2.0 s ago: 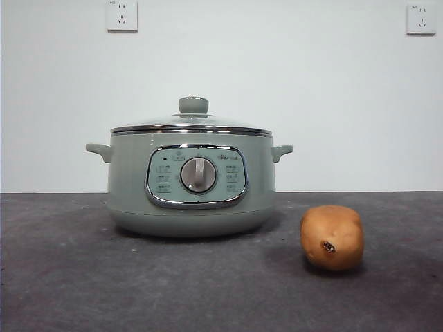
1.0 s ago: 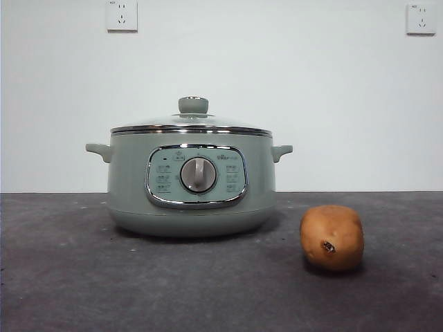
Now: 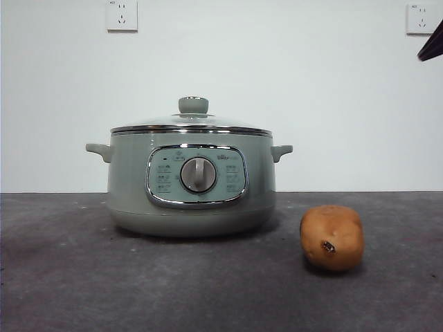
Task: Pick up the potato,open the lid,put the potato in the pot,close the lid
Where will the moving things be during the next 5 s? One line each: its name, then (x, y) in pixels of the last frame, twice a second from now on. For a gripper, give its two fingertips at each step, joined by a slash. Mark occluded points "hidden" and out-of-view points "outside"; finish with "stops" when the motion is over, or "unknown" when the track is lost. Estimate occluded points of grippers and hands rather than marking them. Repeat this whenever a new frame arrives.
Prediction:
potato: (332, 237) (332, 237) (333, 237) (341, 238) (391, 178) (417, 155) (403, 147) (401, 147) (395, 145) (327, 55) (268, 37)
glass pot lid with green knob: (192, 121) (192, 121) (192, 121) (192, 121) (192, 121) (192, 121) (192, 121) (192, 121) (192, 121) (165, 49) (86, 14)
left gripper: outside (8, 108)/(14, 102) (7, 125)/(14, 118) (9, 123)/(16, 116) (67, 77)/(73, 73) (127, 73)/(153, 60) (168, 101)/(213, 91) (172, 111)/(214, 106) (179, 110)/(207, 109) (151, 31)/(177, 30) outside
right gripper: (419, 59)/(442, 100) (312, 114)/(372, 153) (291, 196)/(385, 215) (306, 236)/(377, 237) (357, 185)/(423, 176) (386, 164)/(440, 155) (367, 155)/(433, 146) (365, 154)/(433, 145) (359, 152)/(425, 143) (294, 59)/(358, 60) (221, 72)/(272, 80)

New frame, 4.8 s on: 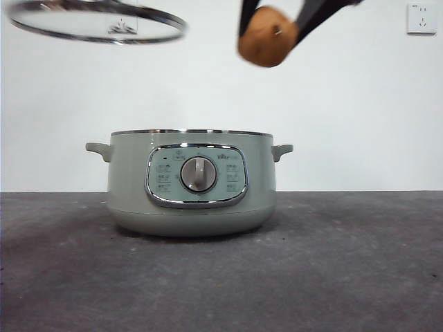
glass pot lid with green knob: (98, 17) (71, 11) (51, 6) (55, 9) (72, 25) (124, 72) (166, 104) (186, 115) (192, 119) stops
left gripper: outside outside outside outside (69, 0)/(102, 6) (110, 45)/(141, 49) (154, 88)/(183, 89) (175, 103)/(202, 102) (180, 108)/(207, 106) (182, 110)/(208, 109) (175, 100)/(213, 94)
right gripper: (240, 38)/(293, 47) (197, 113)/(247, 121) (163, 163)/(212, 170) (159, 125)/(216, 133) outside outside outside outside outside outside outside

